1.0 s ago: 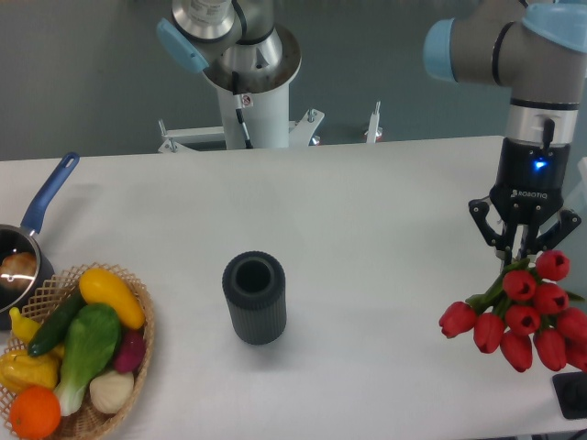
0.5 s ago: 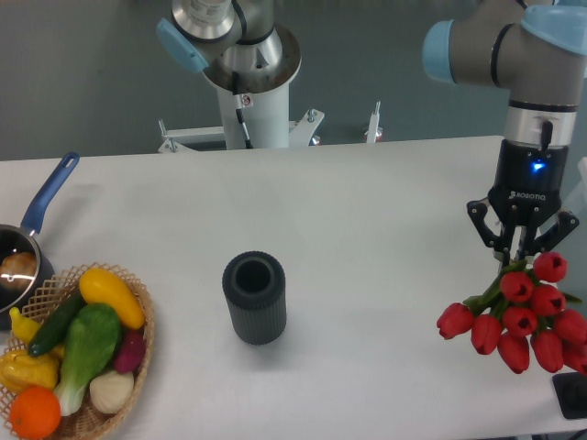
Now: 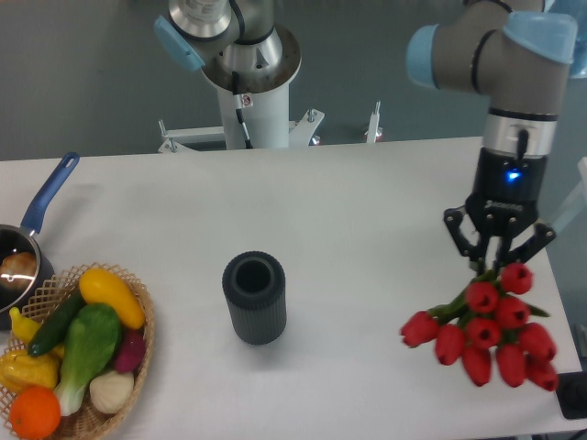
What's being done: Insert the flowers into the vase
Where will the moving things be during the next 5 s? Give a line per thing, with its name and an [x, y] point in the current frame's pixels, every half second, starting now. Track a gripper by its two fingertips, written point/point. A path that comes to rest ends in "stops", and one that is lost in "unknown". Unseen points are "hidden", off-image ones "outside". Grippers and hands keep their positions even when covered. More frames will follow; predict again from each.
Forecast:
red tulip bouquet: [487, 325] [408, 324] [307, 278] [225, 220] [195, 207] [198, 214] [205, 228] [206, 234] [207, 241] [213, 250] [220, 255]
gripper: [487, 289]/[476, 287] [424, 296]/[411, 292] [316, 273]/[304, 266] [252, 249]/[242, 241] [228, 239]/[219, 231] [230, 245]/[221, 237] [237, 256]/[229, 248] [238, 261]/[230, 253] [235, 263]/[226, 254] [240, 270]/[230, 260] [244, 272]/[234, 263]

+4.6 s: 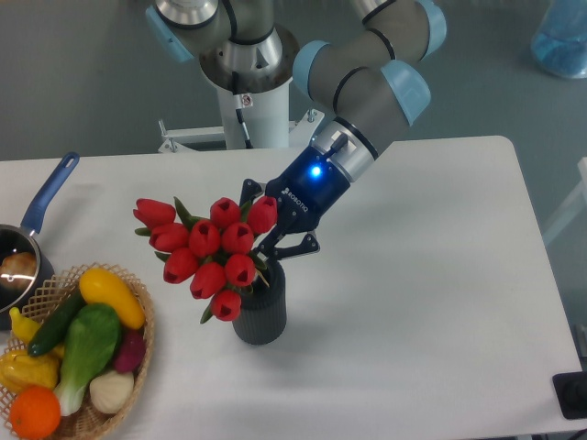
red tulip bouquet: [215, 252] [221, 256] [228, 261] [233, 261] [236, 258] [233, 256] [232, 257] [222, 268] [212, 279] [215, 274] [215, 260]
gripper: [241, 270]/[231, 260] [243, 272]/[234, 262] [250, 279]/[241, 269] [254, 280]/[244, 268] [254, 278]/[244, 267] [254, 276]/[244, 266] [251, 277]/[241, 266] [252, 279]/[240, 266] [252, 279]/[239, 264] [262, 282]/[242, 260] [293, 285]/[252, 244]

